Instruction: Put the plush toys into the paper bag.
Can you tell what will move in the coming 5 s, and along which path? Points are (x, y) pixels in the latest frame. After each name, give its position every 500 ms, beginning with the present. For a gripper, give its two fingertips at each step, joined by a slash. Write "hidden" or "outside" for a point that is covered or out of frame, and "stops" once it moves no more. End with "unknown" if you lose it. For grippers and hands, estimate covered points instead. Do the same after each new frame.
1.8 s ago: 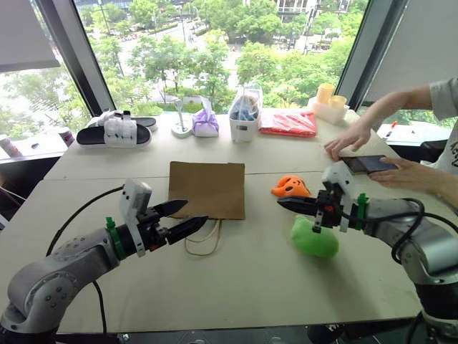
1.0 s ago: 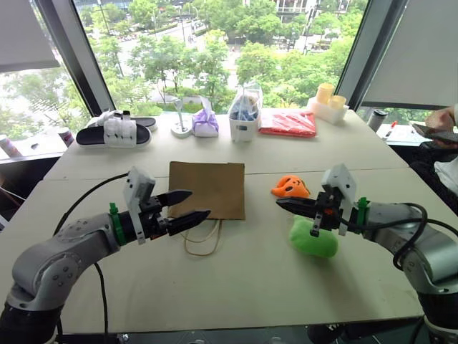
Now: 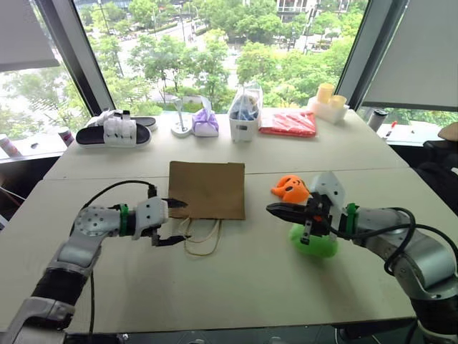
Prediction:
brown paper bag: (207, 191) (208, 191) (208, 194) (211, 195) (216, 196) (217, 196) (215, 195) stops
green plush toy: (313, 237) hidden (305, 234) (306, 234) (308, 234) (310, 234) (303, 223) (243, 209) (218, 207) (209, 209) (208, 209)
left gripper: (188, 205)/(191, 236) (208, 186)/(209, 188) (212, 157)/(214, 159) (217, 152)/(218, 154) (221, 163)/(222, 165) (222, 162)/(223, 164) (222, 154)/(224, 156) (225, 151)/(226, 153) (223, 152)/(225, 155) (221, 153)/(223, 155) (220, 153)/(221, 155)
right gripper: (266, 208)/(268, 206) (253, 221)/(255, 219) (212, 215)/(216, 212) (217, 214)/(227, 207) (252, 217)/(272, 204) (284, 242)/(310, 222) (290, 230)/(303, 220) (236, 217)/(246, 209) (218, 210)/(235, 196) (239, 195)/(261, 175) (261, 191)/(279, 177)

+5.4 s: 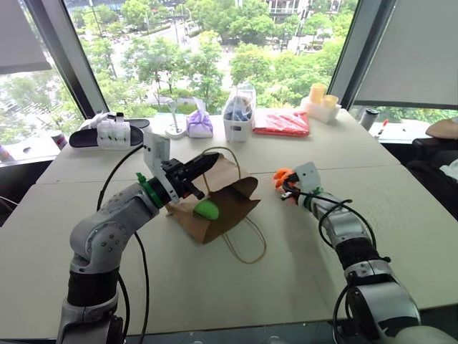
brown paper bag: (212, 198) (211, 197) (209, 198) (206, 198) (207, 198) (207, 197) (210, 194) (218, 189) (225, 184) stops
orange pumpkin plush toy: (288, 185) (261, 200) (225, 201) (219, 194) (222, 197) (223, 196) (223, 194) hidden hidden hidden hidden
left gripper: (218, 153)/(220, 155) (218, 149)/(220, 151) (219, 150)/(220, 152) (219, 151)/(220, 153) (218, 149)/(220, 151) (218, 146)/(219, 148) (214, 146)/(216, 148) (208, 150)/(210, 153) (198, 155)/(203, 158) (174, 163)/(193, 169) (181, 180)/(200, 191)
right gripper: (278, 187)/(293, 178) (253, 205)/(265, 196) (217, 208)/(230, 197) (221, 203)/(236, 188) (243, 222)/(261, 203) (245, 229)/(257, 218) (252, 206)/(256, 204) (259, 183)/(262, 181) (265, 159)/(272, 156) (283, 141)/(308, 134) (263, 183)/(270, 181)

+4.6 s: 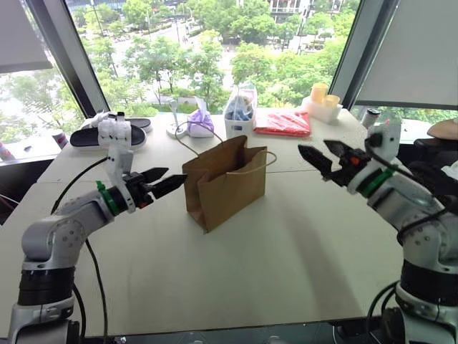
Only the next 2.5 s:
brown paper bag: (225, 184) (225, 184) (225, 185) (226, 185) (242, 192) (258, 199)
left gripper: (169, 168)/(188, 175) (184, 183)/(203, 196) (195, 187)/(208, 194) (204, 189)/(211, 191) (215, 193)/(221, 198) (226, 197)/(232, 205)
right gripper: (298, 145)/(323, 140) (254, 192)/(257, 191) (244, 193)/(247, 191) (235, 194)/(238, 192) (277, 198)/(280, 196) (319, 202)/(322, 200)

